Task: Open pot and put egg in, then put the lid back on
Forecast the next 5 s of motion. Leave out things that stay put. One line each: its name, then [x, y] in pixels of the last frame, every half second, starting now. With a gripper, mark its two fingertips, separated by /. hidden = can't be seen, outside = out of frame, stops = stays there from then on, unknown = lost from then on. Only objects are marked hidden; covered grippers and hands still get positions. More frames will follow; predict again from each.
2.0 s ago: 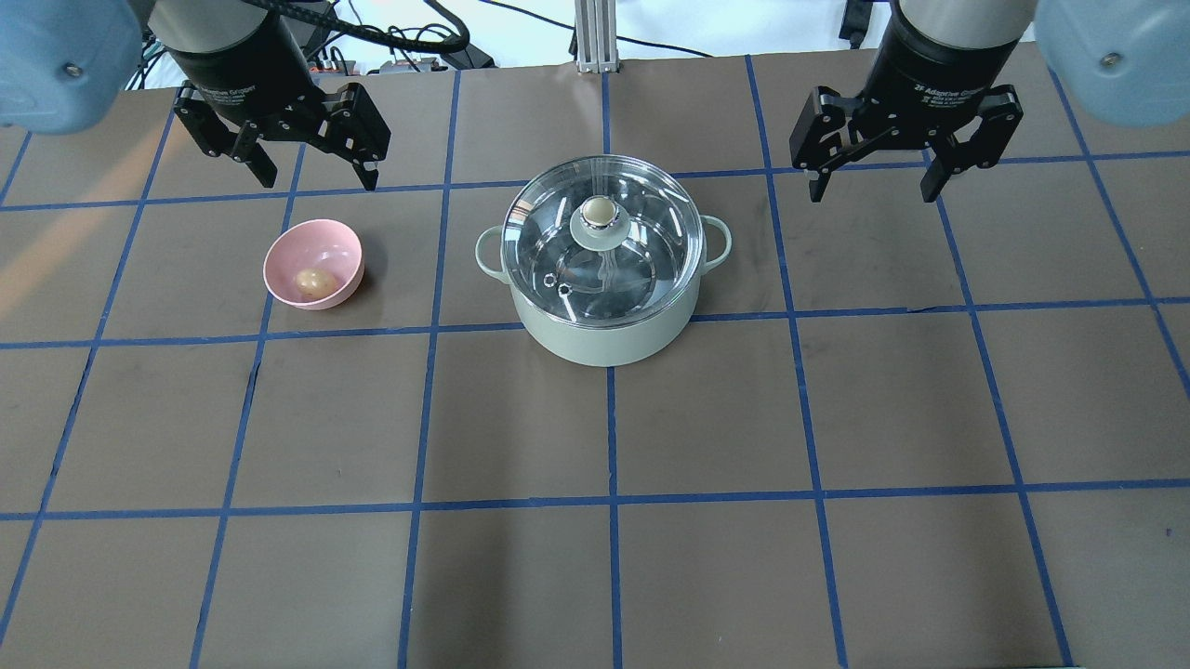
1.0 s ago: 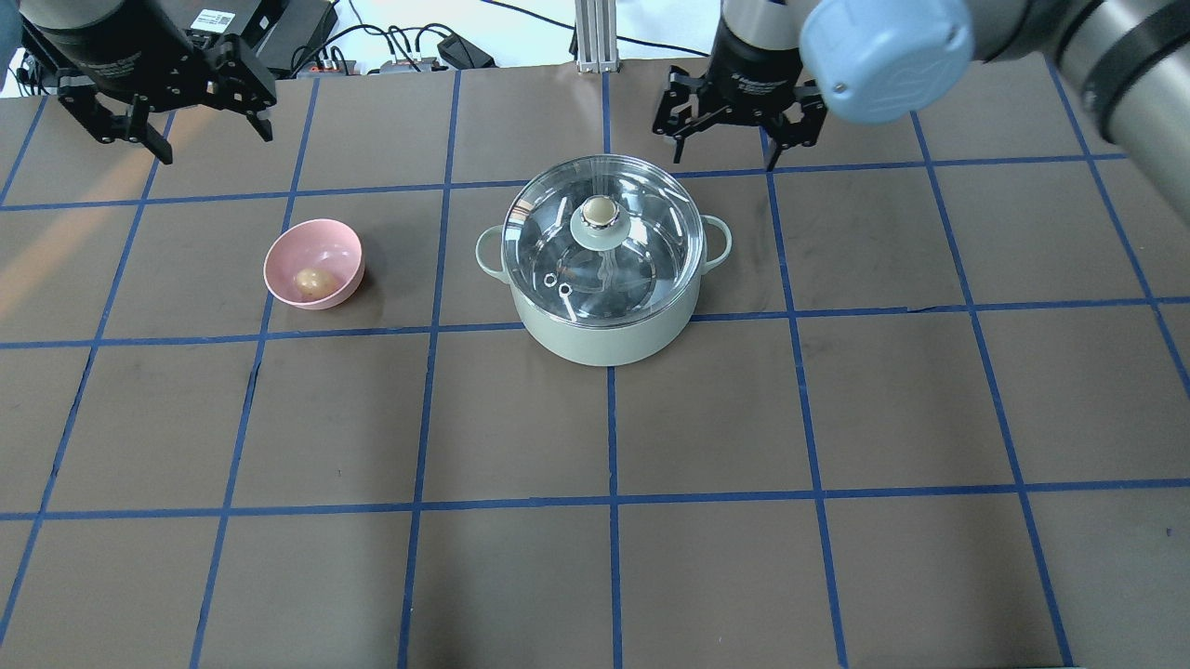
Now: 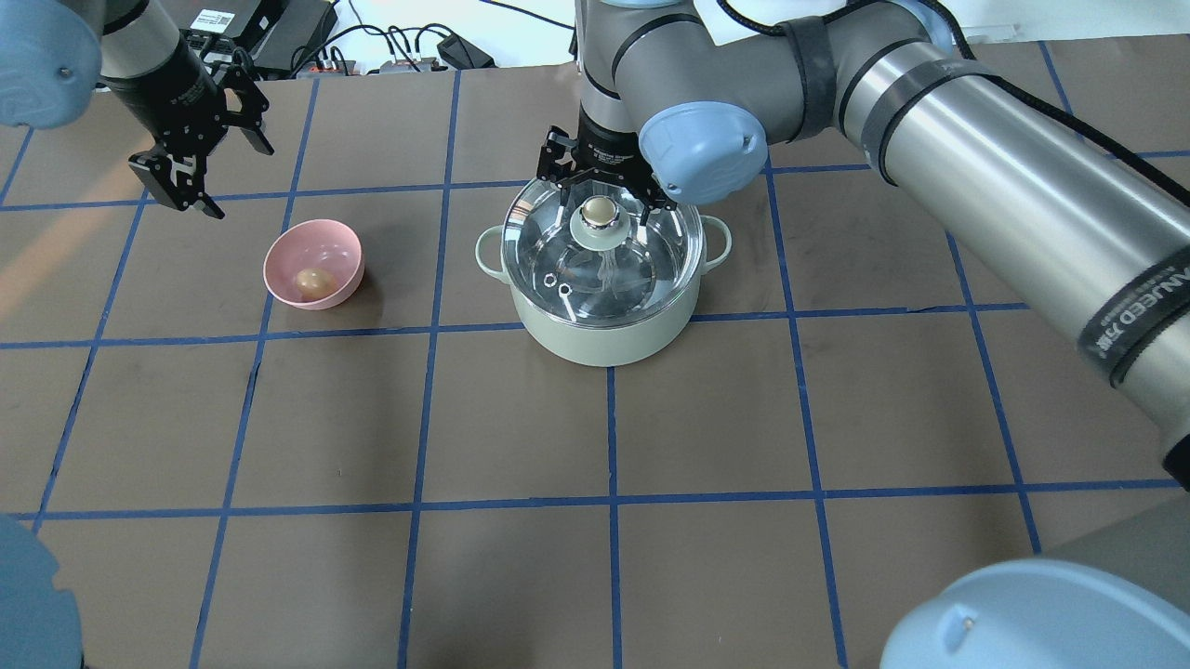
glass pot lid: [602, 238] [602, 238] [602, 238] [636, 224] [766, 184] [868, 194] [895, 205] stops
brown egg: [314, 282] [314, 282] [314, 282] [314, 282] [314, 282] [314, 282] [314, 282] [317, 280] [322, 275] [322, 275] [301, 251]
robot's left gripper: [220, 213]/[265, 154] [261, 219]/[290, 172] [279, 235]/[303, 197] [293, 250]/[313, 216] [301, 262]/[320, 231] [305, 274]/[326, 244] [304, 282]/[325, 253] [308, 286]/[328, 257] [312, 285]/[328, 263] [310, 281]/[324, 260] [291, 262]/[305, 240]
robot's right gripper: [566, 203]/[638, 222] [569, 218]/[624, 234] [578, 227]/[617, 237] [602, 196]/[644, 206] [772, 158]/[817, 164] [870, 191]/[913, 194] stops

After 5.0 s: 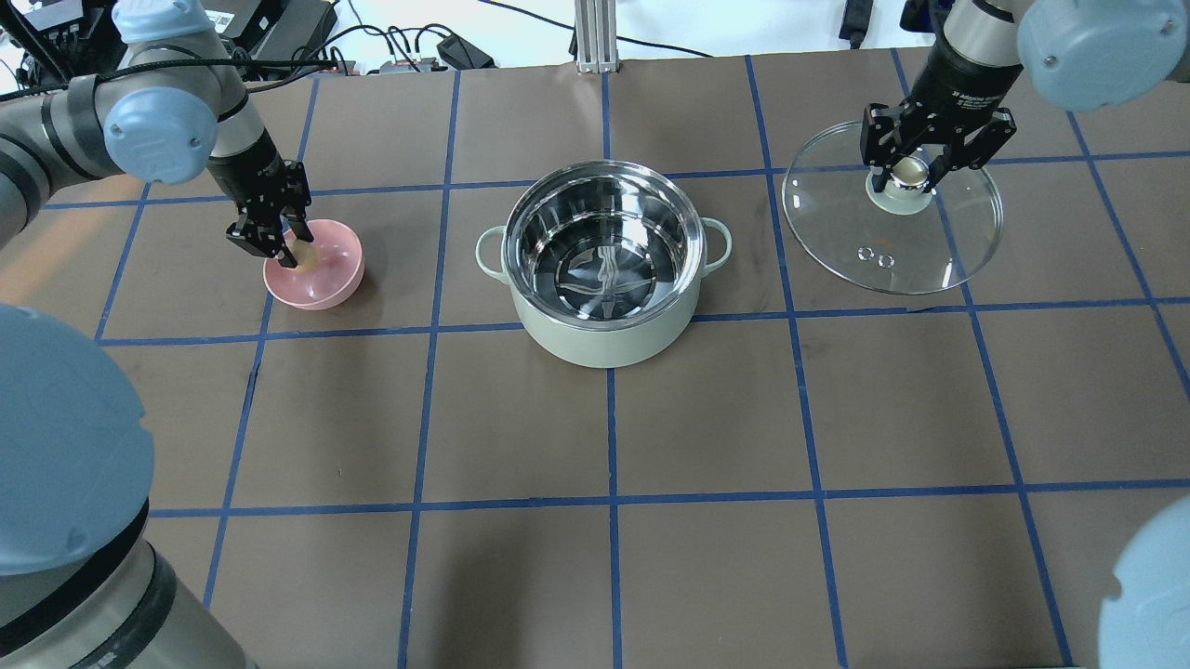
glass pot lid: [892, 206] [894, 207] [896, 208] [896, 210] [892, 210] [892, 210] [888, 209] [874, 204] [828, 197] [738, 193] [617, 191]
brown egg: [301, 251] [315, 224] [372, 188] [483, 180] [558, 195] [582, 230] [592, 246] [597, 231] [606, 221] stops
robot's left gripper: [291, 262]/[305, 240] [271, 232]/[285, 206] [362, 199]/[375, 170] [467, 193]/[480, 162] [547, 208]/[559, 177] [583, 239]/[594, 212] [577, 242]/[602, 182] [496, 192]/[549, 136] [360, 152]/[433, 115] [253, 140]/[346, 129] [219, 153]/[319, 148]
robot's right gripper: [875, 194]/[917, 196] [874, 195]/[917, 197] [877, 196]/[921, 198] [877, 199]/[921, 201] [874, 198]/[917, 201] [873, 198]/[916, 200] [873, 198]/[915, 200] [856, 191]/[899, 196] [780, 171]/[824, 181] [684, 162]/[725, 179] [603, 164]/[638, 186]

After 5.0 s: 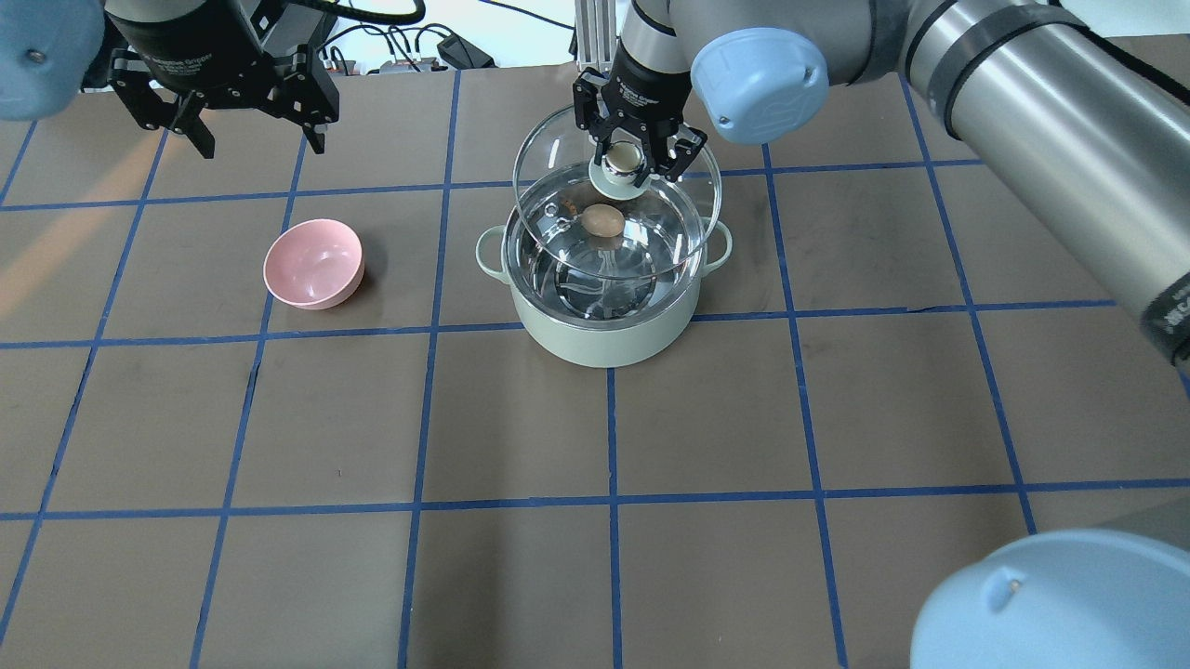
glass pot lid: [617, 191] [601, 213] [600, 230] [597, 236] stops
robot's left gripper: [219, 153]/[319, 148] [270, 191]/[364, 180] [275, 198]/[367, 186] [275, 198]/[366, 193] [277, 198]/[367, 193] [278, 196]/[369, 190] [279, 197]/[369, 191] [280, 196]/[370, 190] [279, 195]/[369, 190] [274, 194]/[365, 190] [266, 193]/[358, 189]
robot's right gripper: [603, 164]/[638, 186] [583, 189]/[617, 211] [584, 200]/[618, 222] [579, 208]/[613, 230] [581, 213]/[614, 234] [581, 215]/[615, 236] [581, 214]/[616, 237] [581, 193]/[642, 227] [682, 160]/[762, 183] [815, 163]/[916, 171] [819, 184]/[922, 190]

